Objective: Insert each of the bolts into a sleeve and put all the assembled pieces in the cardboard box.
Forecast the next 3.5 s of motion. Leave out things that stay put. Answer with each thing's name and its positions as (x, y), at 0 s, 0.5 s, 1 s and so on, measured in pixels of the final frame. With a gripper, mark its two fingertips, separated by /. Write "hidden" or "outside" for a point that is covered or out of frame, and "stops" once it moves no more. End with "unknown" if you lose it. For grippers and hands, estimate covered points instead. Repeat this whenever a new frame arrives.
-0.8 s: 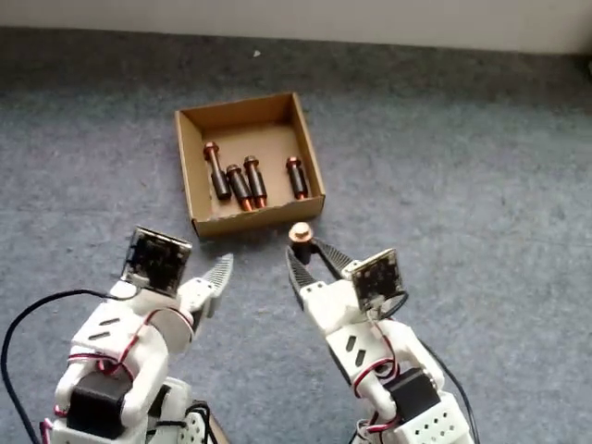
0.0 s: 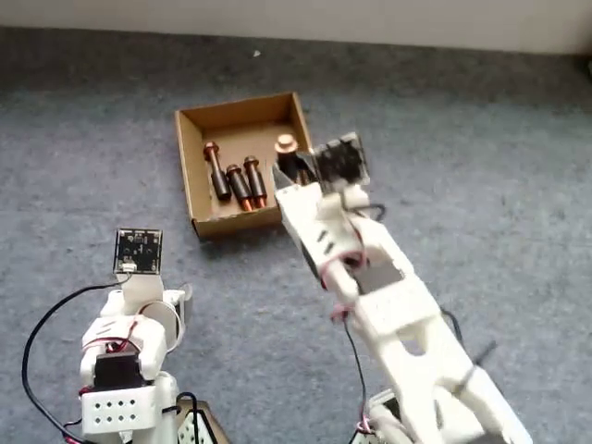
copper bolt in black sleeve: (289, 159) hidden hidden hidden (275, 205) stops
left gripper: (172, 302)/(135, 300) (172, 302)/(135, 300) (172, 302)/(135, 300) (172, 302)/(135, 300) (172, 302)/(135, 300) (179, 305)/(144, 301) (187, 310)/(155, 302) (176, 308)/(163, 303)
right gripper: (274, 165)/(298, 153) (249, 196)/(265, 184) (247, 197)/(270, 181) (272, 214)/(292, 197) (343, 256)/(362, 248) (356, 272)/(372, 271) (366, 308)/(382, 308) (366, 309)/(382, 309)

